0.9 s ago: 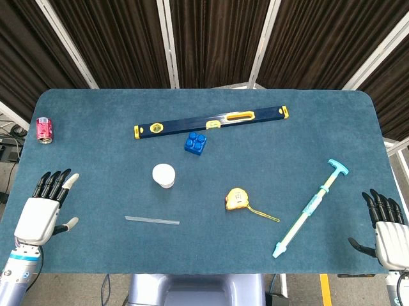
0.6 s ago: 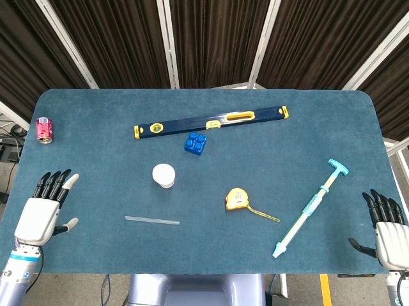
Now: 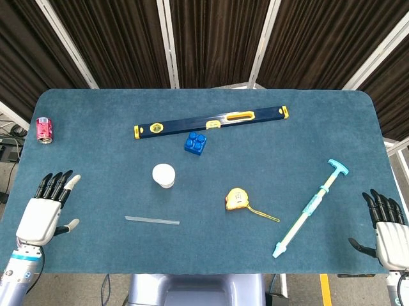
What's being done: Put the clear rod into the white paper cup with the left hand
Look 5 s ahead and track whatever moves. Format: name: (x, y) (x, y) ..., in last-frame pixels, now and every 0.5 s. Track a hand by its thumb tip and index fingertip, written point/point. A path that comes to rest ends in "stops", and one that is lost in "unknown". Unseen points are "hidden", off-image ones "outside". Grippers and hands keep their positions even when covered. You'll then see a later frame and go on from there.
clear plastic rod: (152, 221) (152, 221) (152, 221) (152, 221) (152, 221) (152, 221) (152, 221) (152, 222) (152, 219) (152, 195) (163, 170)
left robot hand: (78, 221)/(79, 177) (83, 222)/(87, 179) (108, 225)/(112, 203) (128, 224)/(131, 212) (139, 224)/(143, 212) (143, 224)/(147, 215) (145, 224)/(148, 217) (147, 224)/(150, 219) (148, 220)/(150, 215) (147, 197)/(147, 192) (160, 175)/(159, 170)

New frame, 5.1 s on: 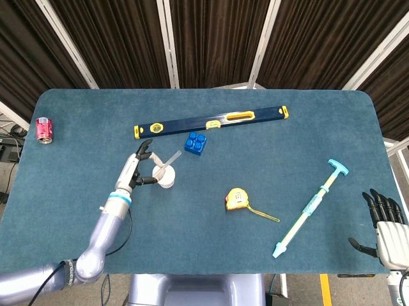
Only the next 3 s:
left robot hand: (163, 171)/(162, 166) (167, 166)/(166, 162) (169, 169)/(168, 164) (165, 179)/(165, 163) (152, 174)/(150, 149) (116, 193)/(121, 156) (84, 207)/(89, 167)

